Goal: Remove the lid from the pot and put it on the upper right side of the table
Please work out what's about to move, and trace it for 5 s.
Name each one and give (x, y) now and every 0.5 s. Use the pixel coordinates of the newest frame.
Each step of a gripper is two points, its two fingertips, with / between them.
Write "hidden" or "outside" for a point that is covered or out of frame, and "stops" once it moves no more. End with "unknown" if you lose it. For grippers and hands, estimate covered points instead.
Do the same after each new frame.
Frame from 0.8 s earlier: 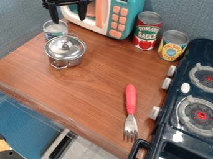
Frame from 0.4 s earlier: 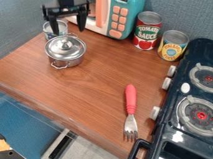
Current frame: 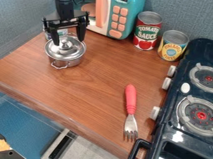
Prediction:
silver pot lid: (65, 47) (65, 48) (66, 49) (80, 40) (116, 43) (136, 57) (140, 64) (142, 65) stops
black robot gripper: (57, 45)/(81, 41) (57, 48)/(75, 45) (61, 49)/(71, 48) (76, 39)/(84, 38) (112, 41)/(120, 41) (132, 55)/(140, 55) (136, 60)/(146, 60) (134, 57)/(149, 57) (129, 51)/(148, 51) (124, 46)/(148, 44) (123, 45)/(148, 43)

